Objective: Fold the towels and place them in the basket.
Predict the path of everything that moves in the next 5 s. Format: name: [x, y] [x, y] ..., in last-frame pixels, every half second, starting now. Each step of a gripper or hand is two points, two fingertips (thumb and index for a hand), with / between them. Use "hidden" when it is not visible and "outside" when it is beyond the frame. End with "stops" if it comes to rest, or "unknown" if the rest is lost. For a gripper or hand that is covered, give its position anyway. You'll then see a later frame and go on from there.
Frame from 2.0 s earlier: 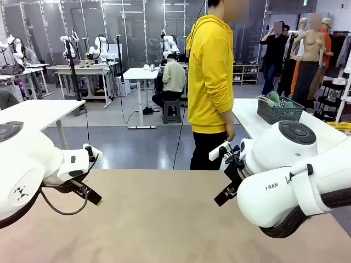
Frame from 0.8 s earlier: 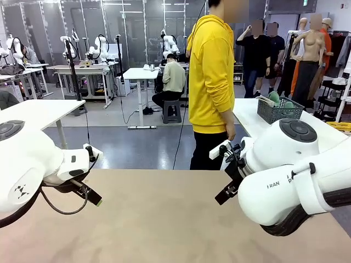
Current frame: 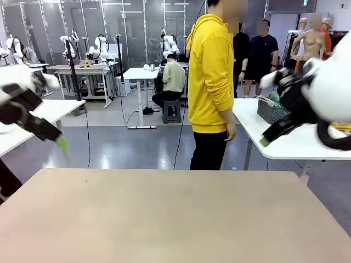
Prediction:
white towel: [272, 106] [272, 106] [272, 106] [272, 106] hidden hidden [256, 93] [265, 70] [268, 73] [269, 86] [267, 102]
dark plastic basket: [280, 111] [280, 111] [280, 111] [280, 111] [277, 111] [270, 106] [266, 93] [276, 69] [278, 65] [279, 60] [276, 71]
gray towel: hidden hidden hidden hidden hidden hidden hidden hidden hidden [264, 87] [256, 102]
green towel: [281, 105] [281, 105] [281, 105] [281, 105] [278, 104] [270, 99] [264, 89] [269, 71] [258, 88] [249, 102] [251, 102]
hand on the left: [234, 136]/[226, 141] [234, 134]/[226, 139] [232, 129]/[224, 134] [263, 108]/[263, 114] [281, 103]/[281, 110] [276, 100]/[275, 108] [271, 87]/[273, 93] [279, 66]/[283, 70] [280, 62]/[286, 66] [281, 58]/[287, 62] [278, 67]/[282, 71]
robot's left gripper: [66, 147]/[50, 140] [14, 118]/outside [5, 115]/outside [9, 118]/outside stops
robot's right gripper: [282, 134]/[262, 145] [341, 110]/[318, 118] outside/[334, 112] outside/[331, 114] stops

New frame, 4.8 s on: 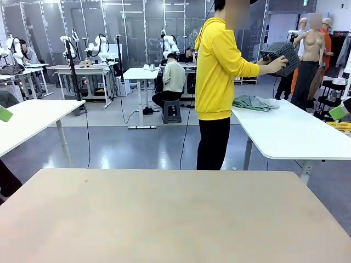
white towel: [267, 102] [267, 102] [267, 102] [267, 102] [267, 102] [267, 102] [267, 102] [270, 94] [237, 105] [173, 134] [158, 137]
dark plastic basket: [280, 59] [270, 88] [286, 111] [312, 129] [325, 132] stops
hand on the left: [282, 57]/[287, 61] [271, 82]/[275, 87] [269, 107]/[270, 114] [236, 134]/[232, 140] [222, 138]/[218, 144] [224, 136]/[219, 143] [224, 135]/[218, 142] [226, 131]/[221, 137] [217, 112]/[214, 120] [168, 110]/[165, 117] [130, 113]/[130, 120]
hand on the right: [263, 59]/[267, 61] [261, 75]/[265, 77] [273, 96]/[278, 98] [297, 112]/[304, 114] [280, 114]/[286, 113] [264, 109]/[270, 107] [260, 100]/[265, 100] [265, 84]/[268, 86] [242, 82]/[243, 87] [192, 114]/[193, 120] [188, 117]/[184, 126]

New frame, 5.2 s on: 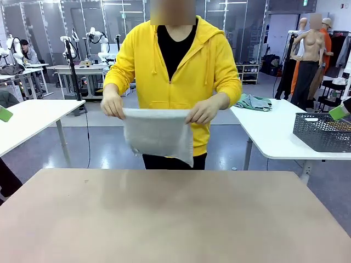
white towel: [159, 135] [148, 181] [150, 223] [151, 221] stops
gray towel: [256, 102] [256, 102] [256, 102] [256, 102] [256, 102] [256, 102] [256, 102] [256, 102] hidden [245, 94] [237, 101]
hand on the left: [121, 110]/[123, 119] [106, 120]/[106, 131] [123, 187]/[121, 194] [129, 178]/[127, 185] [139, 156]/[140, 162] [134, 163]/[134, 169] [172, 156]/[169, 161] [200, 141]/[195, 146] [229, 117]/[224, 123] [242, 99]/[240, 105] [242, 87]/[240, 94]
hand on the right: [191, 111]/[185, 123] [207, 121]/[204, 131] [192, 193]/[196, 199] [202, 184]/[207, 189] [218, 150]/[224, 157] [209, 137]/[211, 144] [222, 125]/[224, 130] [238, 99]/[244, 99] outside [240, 77]/[244, 75] outside
robot's left gripper: [9, 118]/outside [9, 118]/outside [9, 118]/outside [9, 118]/outside [9, 118]/outside [9, 118]/outside [15, 122]/outside [31, 172]/[42, 145] [39, 215]/[54, 185] [49, 234]/[64, 203] [49, 234]/[64, 203]
robot's right gripper: outside/[332, 115] outside/[332, 115] outside/[332, 115] outside/[332, 115] outside/[332, 115] outside/[332, 115] [339, 101]/[320, 116] [266, 124]/[268, 151] [228, 183]/[240, 216] [231, 204]/[243, 238] [231, 204]/[242, 238]

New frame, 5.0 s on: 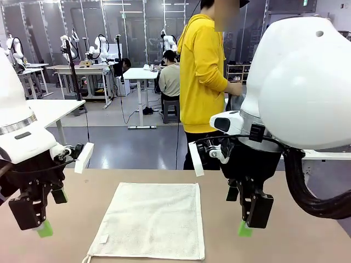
gray towel: [237, 101] hidden [257, 104] [290, 94] [280, 99] [270, 105] [260, 110] [250, 116] [254, 112] [255, 118] [256, 121]
hand on the left: [242, 87]/[240, 94] outside [279, 94]/[278, 101] [285, 84]/[285, 90] [280, 93]/[282, 99] [276, 101]/[278, 108] [272, 110]/[275, 117] [268, 119]/[271, 125] [255, 126]/[252, 132] [245, 132]/[242, 138] [244, 135]/[241, 141]
hand on the right: outside outside [253, 79]/[256, 83] [262, 74]/[267, 77] [259, 80]/[263, 83] [256, 86]/[259, 89] [253, 92]/[256, 95] [250, 97]/[252, 101] [256, 97]/[261, 100] [262, 114]/[269, 113] [263, 121]/[270, 119]
robot's left gripper: [49, 234]/[64, 203] [61, 249]/[77, 219] outside/[91, 235] [89, 258]/[100, 230] [86, 262]/[97, 235] [90, 261]/[100, 235] outside/[100, 239] outside/[100, 239] [96, 256]/[98, 251] [96, 255]/[97, 253] [97, 256]/[97, 256]
robot's right gripper: [231, 204]/[242, 238] [211, 217]/[215, 249] [200, 232]/outside [199, 240]/outside [197, 242]/outside [196, 243]/outside [197, 246]/outside [197, 252]/outside [200, 260]/outside [199, 261]/outside [200, 262]/outside

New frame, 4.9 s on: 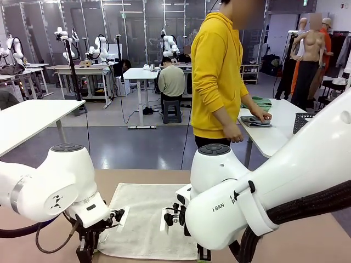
gray towel: [256, 121] [256, 121] [258, 122] [264, 126] [272, 133] [280, 139] stops
hand on the left: [242, 136]/[238, 142] [254, 129]/[251, 135] [265, 124]/[261, 130] [269, 129]/[266, 134] [276, 135]/[275, 141] [282, 140]/[282, 146] [278, 139]/[279, 145] outside outside outside outside
robot's left gripper: [97, 255]/[97, 255] [98, 255]/[98, 255] [101, 245]/[101, 245] [91, 237]/[91, 237] [95, 250]/[100, 238] [95, 260]/[101, 245] outside/[106, 249] outside/[107, 252] outside/[106, 256] [105, 257]/[106, 255] [106, 250]/[106, 248]
robot's right gripper: [200, 262]/outside [200, 262]/outside [202, 246]/[202, 247] [205, 228]/[205, 229] stops

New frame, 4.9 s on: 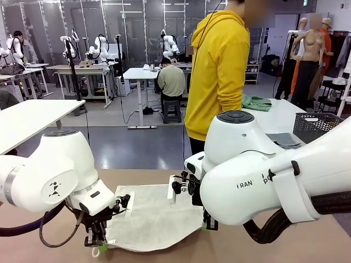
white towel: [153, 217] [153, 218] [156, 209] [156, 205] [157, 201] stops
hand on the left: outside outside outside outside [253, 88]/[251, 96] [258, 85]/[256, 93] [266, 79]/[265, 87] [262, 89]/[263, 96] [256, 102]/[258, 108] [276, 87]/[280, 93] outside
hand on the right: outside outside outside outside [250, 81]/[254, 83] [248, 84]/[252, 86] [244, 90]/[249, 92] outside outside outside [251, 85]/[253, 89]
robot's left gripper: [106, 248]/[106, 246] [105, 252]/[106, 250] [105, 217]/[105, 216] [111, 189]/[111, 188] [114, 183]/[114, 182] [115, 183]/[115, 182] [116, 183]/[116, 182] [121, 186]/[122, 183] [116, 188]/[119, 176] [115, 186]/[116, 173] [118, 185]/[111, 175]
robot's right gripper: [205, 229]/[205, 230] [205, 229]/[205, 230] [208, 203]/[208, 204] [204, 190]/[204, 190] [201, 182]/[201, 183] [199, 180]/[199, 181] [199, 178]/[199, 179] [196, 182]/[196, 183] [198, 171]/[195, 186] [201, 169]/[196, 184] [209, 168]/[195, 179]

